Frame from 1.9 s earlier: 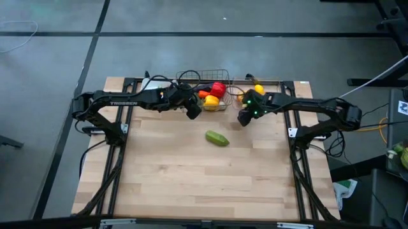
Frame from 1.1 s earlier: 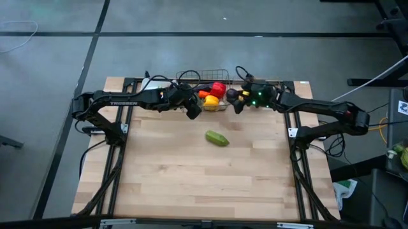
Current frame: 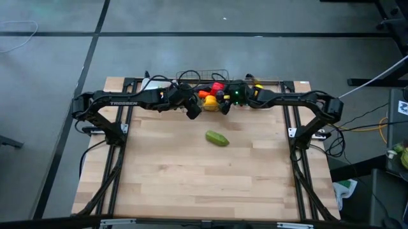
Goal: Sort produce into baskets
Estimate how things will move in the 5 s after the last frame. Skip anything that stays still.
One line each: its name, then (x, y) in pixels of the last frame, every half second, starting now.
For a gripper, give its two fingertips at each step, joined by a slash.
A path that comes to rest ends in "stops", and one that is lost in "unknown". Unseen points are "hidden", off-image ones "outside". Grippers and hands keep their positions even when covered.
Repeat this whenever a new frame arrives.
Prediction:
robot's left gripper: (192, 96)/(196, 100) (192, 96)/(196, 100) (192, 96)/(196, 100) (192, 96)/(196, 100) (192, 96)/(196, 99) (193, 95)/(196, 99) (205, 86)/(208, 90) (213, 96)/(217, 104) (225, 122)/(227, 133) (222, 131)/(221, 141) (220, 131)/(219, 141)
robot's right gripper: (217, 100)/(224, 91) (217, 100)/(224, 91) (216, 99)/(223, 87) (231, 94)/(237, 80) (252, 104)/(259, 89) (254, 122)/(261, 108) (251, 127)/(257, 112) (251, 127)/(257, 112) (255, 125)/(261, 111) (255, 133)/(258, 120) (254, 135)/(257, 122)

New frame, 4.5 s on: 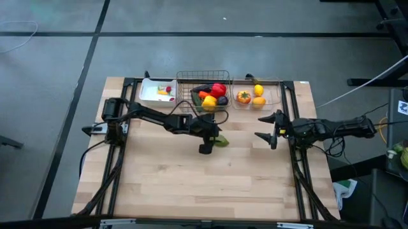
robot's right gripper: (255, 133)/(258, 120) (254, 135)/(257, 122) (253, 139)/(254, 126) (257, 137)/(257, 123) (256, 136)/(257, 121) (257, 142)/(256, 126) (256, 137)/(257, 121) (257, 143)/(256, 127) stops

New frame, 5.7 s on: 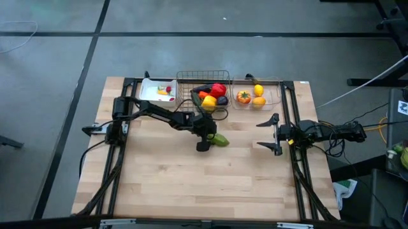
light green gourd: (217, 139) (217, 139) (219, 129) (220, 117) (207, 95) (197, 84) (198, 88) (199, 89) (200, 90) stops
robot's left gripper: (215, 130)/(215, 144) (214, 129)/(214, 143) (215, 134)/(215, 142) (217, 117)/(218, 127) (201, 88)/(206, 96) (190, 85)/(197, 90) (191, 90)/(198, 95) (192, 90)/(198, 95) (193, 92)/(199, 97) (193, 89)/(201, 97) (196, 84)/(202, 95)

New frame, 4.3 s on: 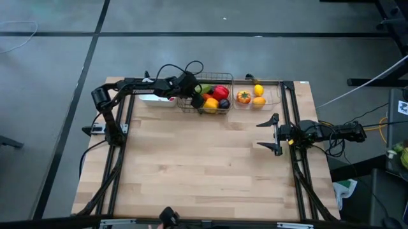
robot's left gripper: (194, 90)/(200, 97) (196, 89)/(203, 99) (195, 80)/(201, 91) (196, 91)/(197, 95) (185, 104)/(185, 104) (171, 115)/(171, 115) (164, 117)/(164, 117) (161, 118)/(161, 119) (161, 123)/(161, 123) stops

